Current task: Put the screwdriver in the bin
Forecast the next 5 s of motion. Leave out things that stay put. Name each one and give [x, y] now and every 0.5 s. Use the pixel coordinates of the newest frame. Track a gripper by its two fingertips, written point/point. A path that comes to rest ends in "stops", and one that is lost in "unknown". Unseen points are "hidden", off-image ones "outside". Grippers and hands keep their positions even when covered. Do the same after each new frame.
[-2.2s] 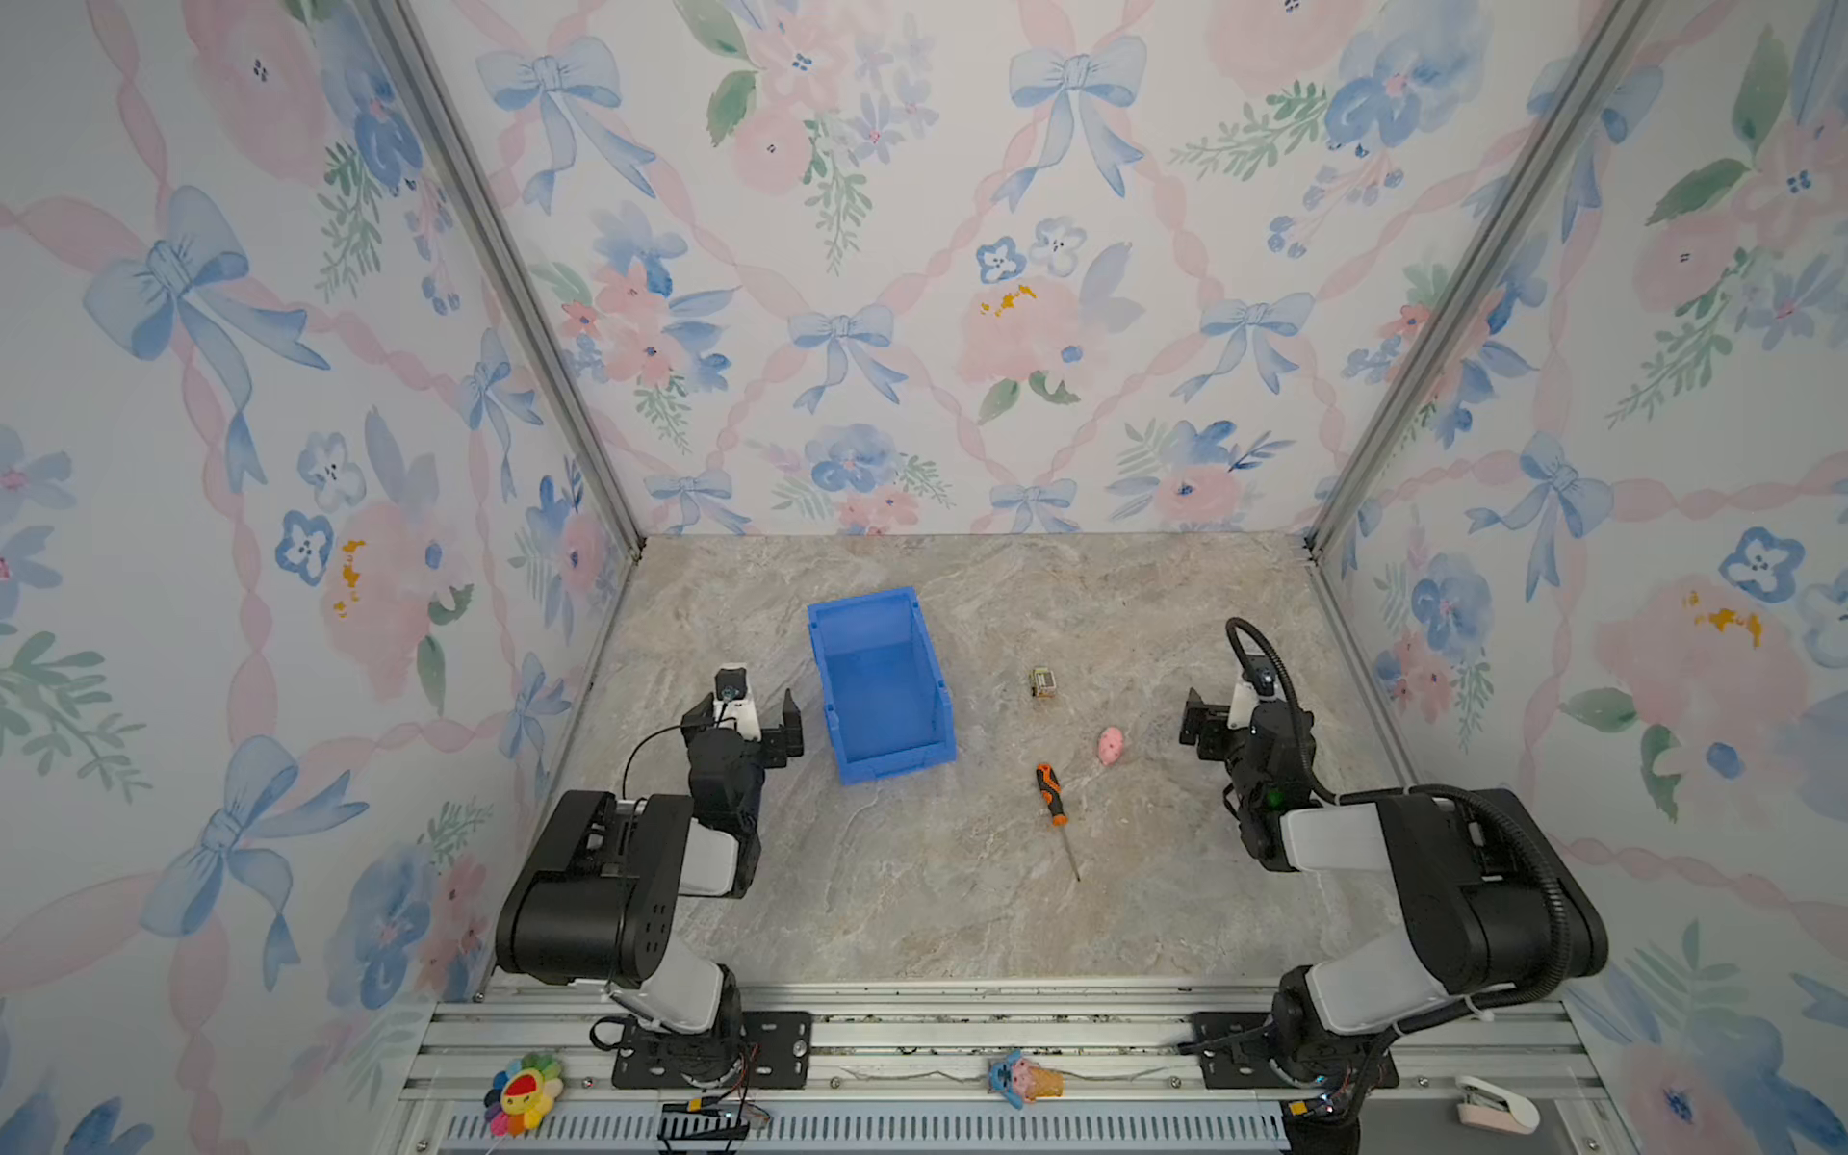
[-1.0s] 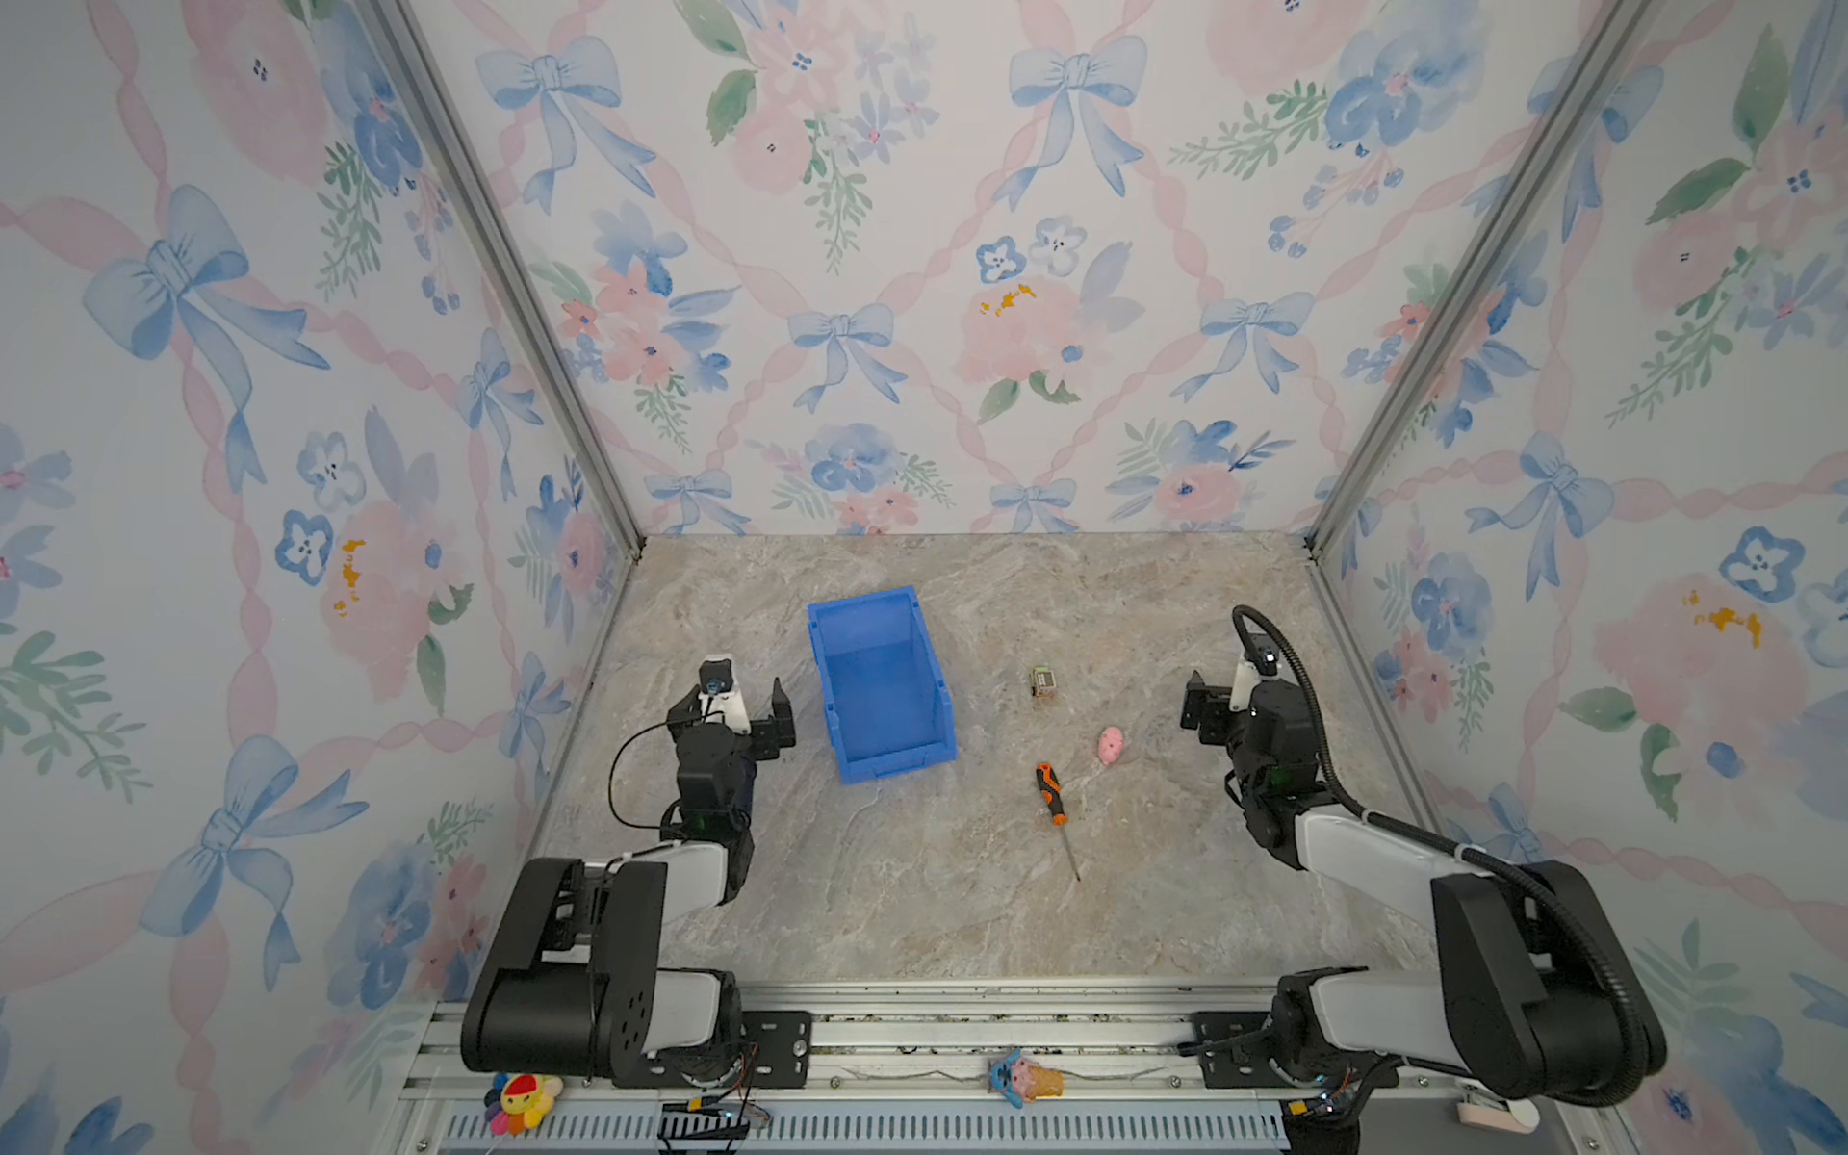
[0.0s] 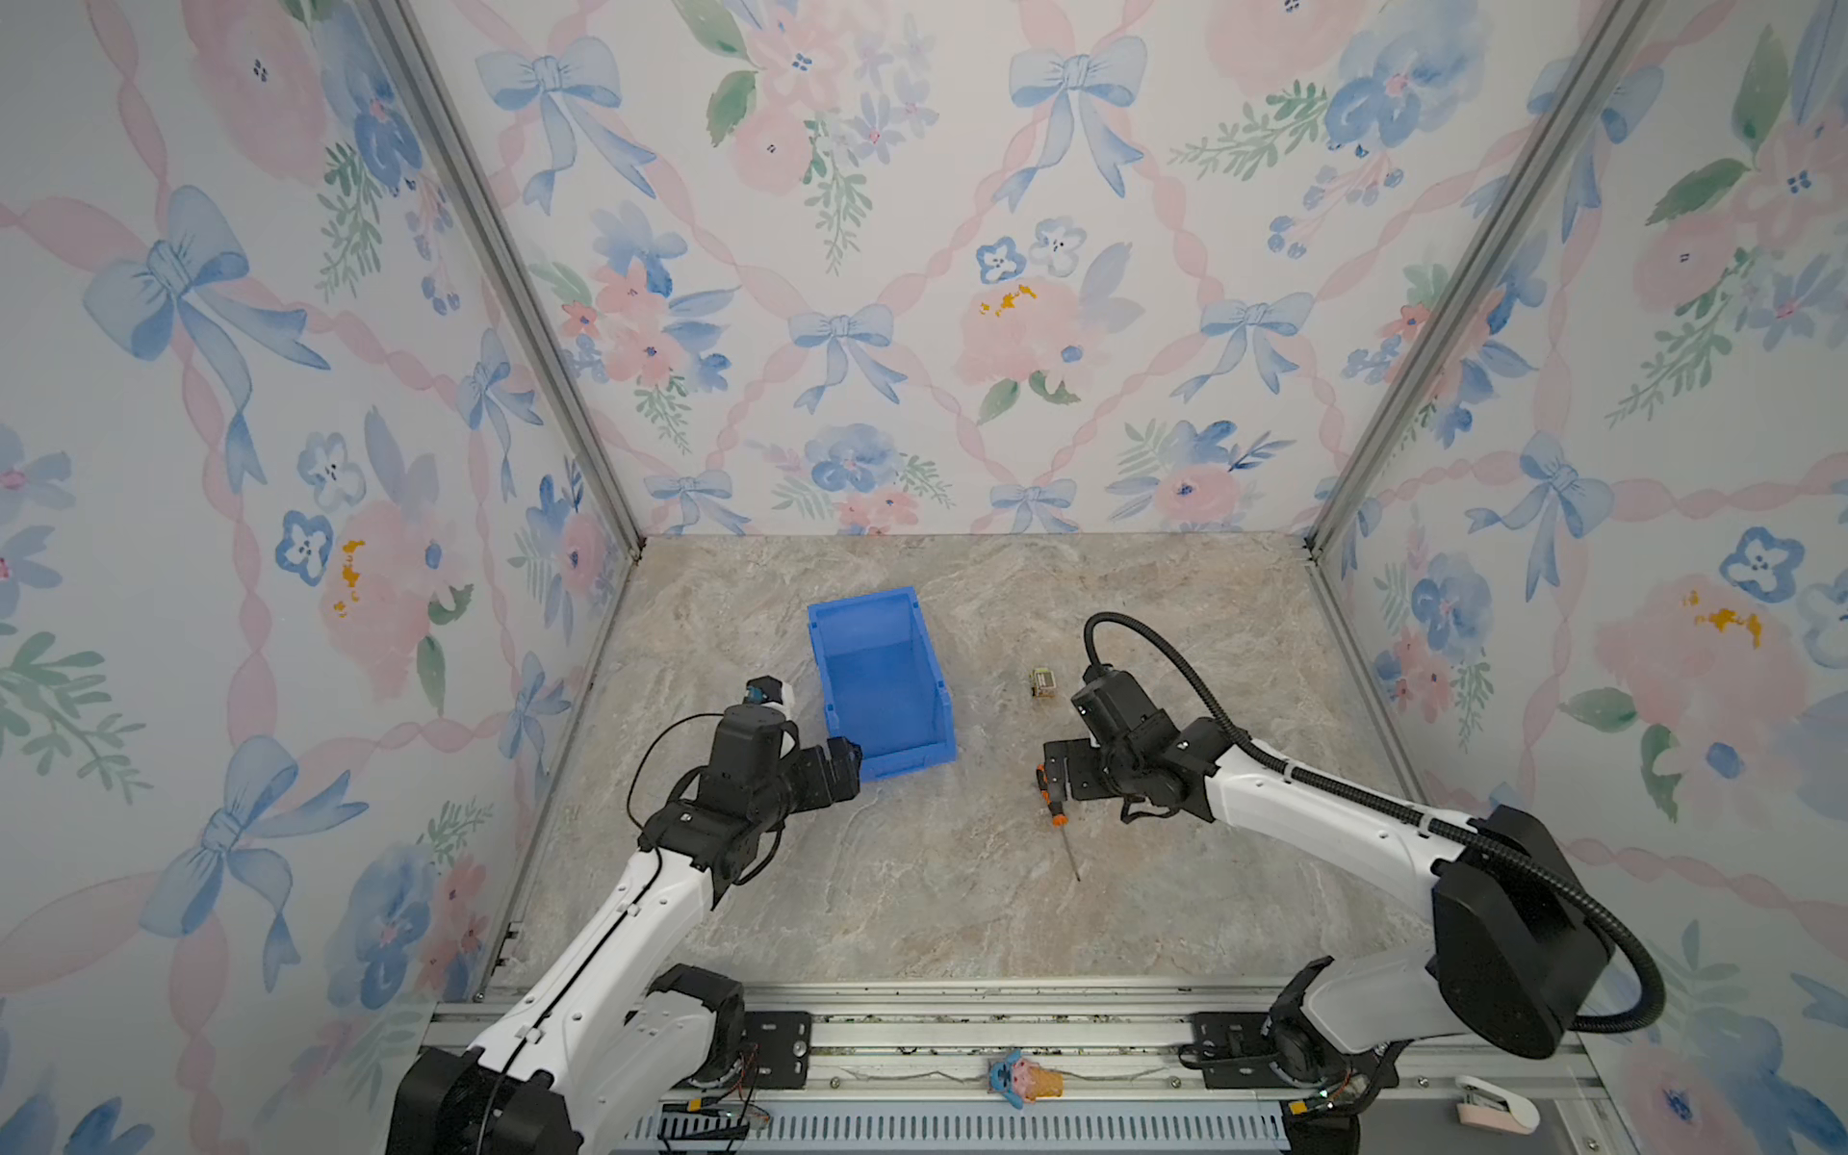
orange and black screwdriver: [1057, 814] [1057, 814] [1057, 814] [1057, 814] [1054, 808] [1023, 758] [939, 695] [888, 676] [881, 682] stops
right gripper: [1045, 768]/[1074, 751] [1034, 788]/[1066, 776] [1036, 794]/[1064, 786] [1039, 794]/[1060, 788] [1037, 789]/[1057, 783] [1006, 739]/[1026, 734] [924, 674]/[944, 669] [874, 656]/[894, 650] [866, 662]/[886, 656] [866, 670]/[886, 665] [866, 676]/[886, 674]

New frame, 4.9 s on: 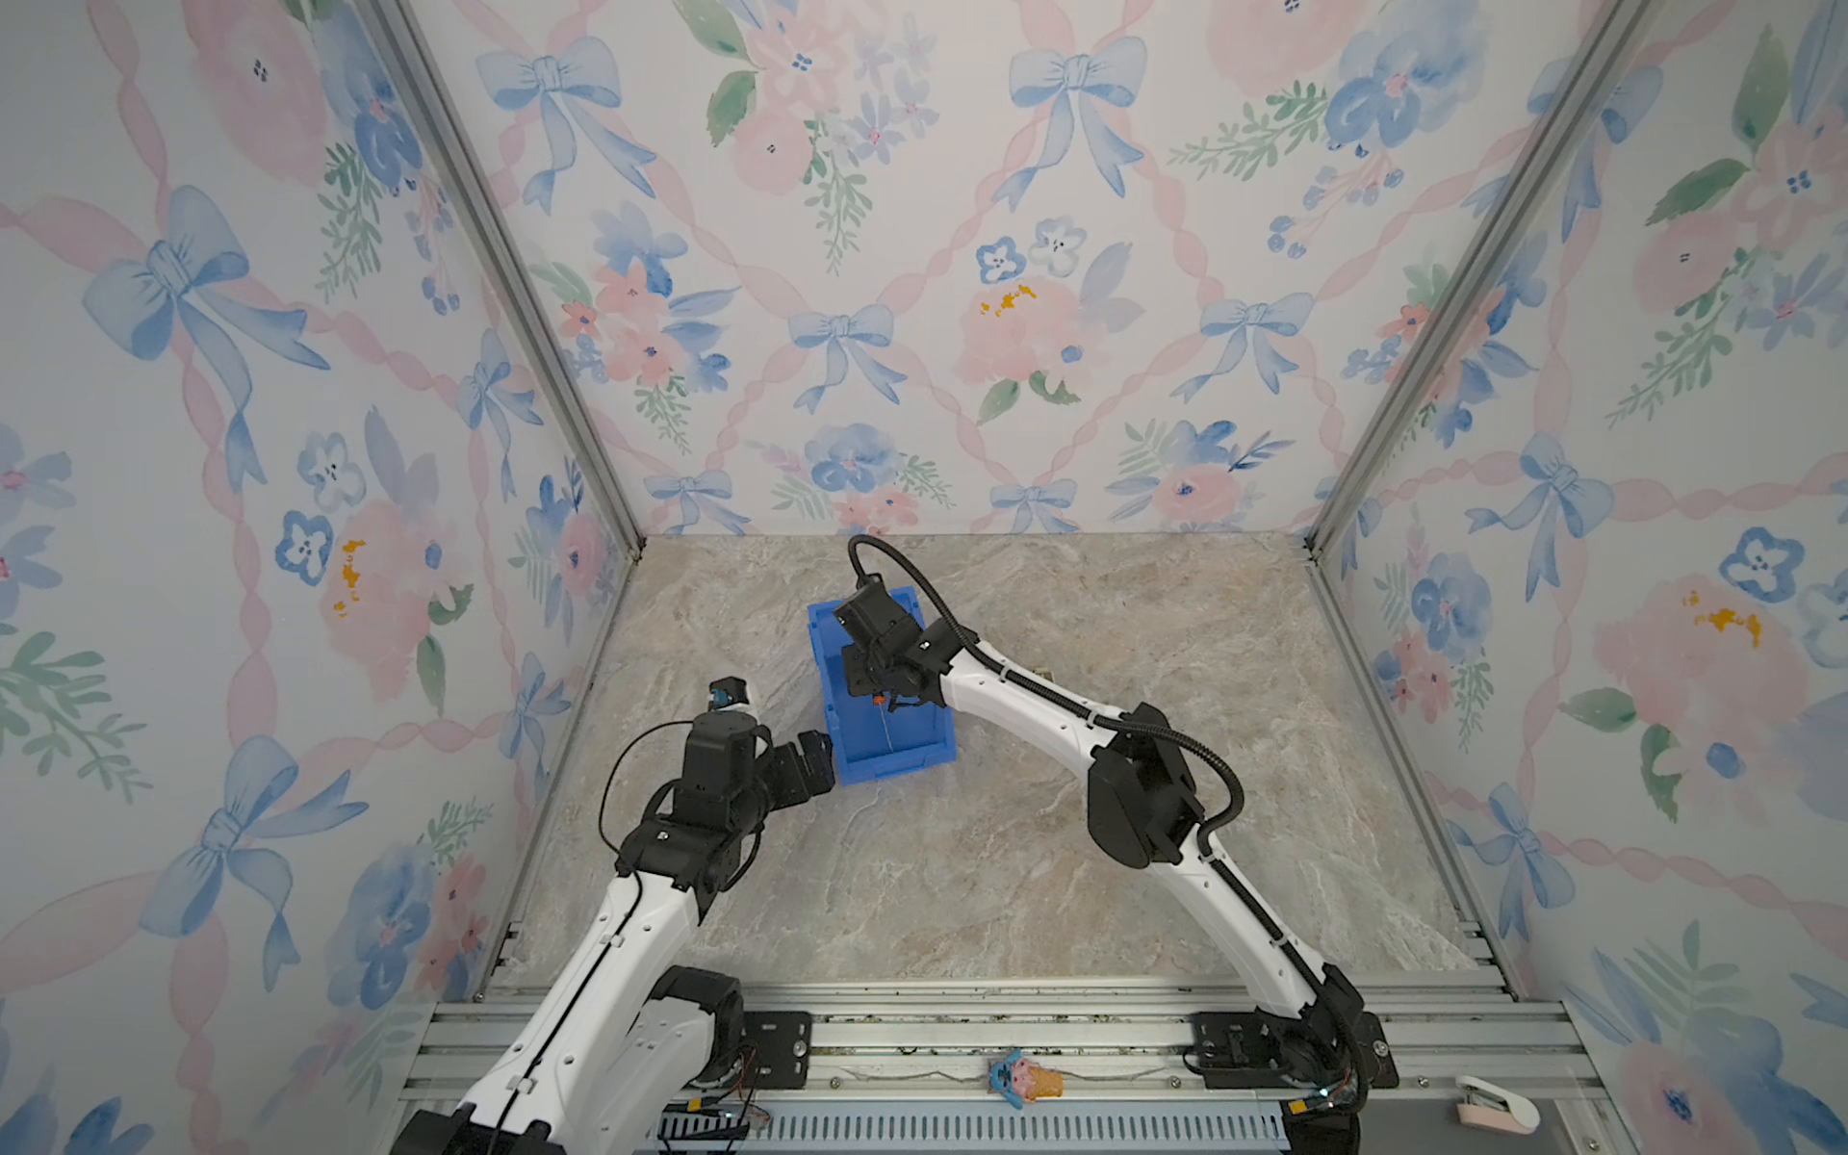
left gripper: [791, 728]/[832, 739] [791, 728]/[832, 739] [789, 728]/[829, 739] [788, 728]/[829, 739] [772, 726]/[818, 732] [721, 726]/[785, 724] [687, 735]/[774, 726] [689, 723]/[775, 712] [697, 713]/[780, 705] stops
right gripper: [866, 676]/[886, 673] [866, 681]/[886, 679] [866, 684]/[889, 681] [860, 684]/[892, 679] [879, 673]/[918, 665] [1029, 677]/[1071, 664] [1231, 706]/[1298, 708] [1207, 707]/[1282, 713] [1197, 695]/[1272, 701] stops

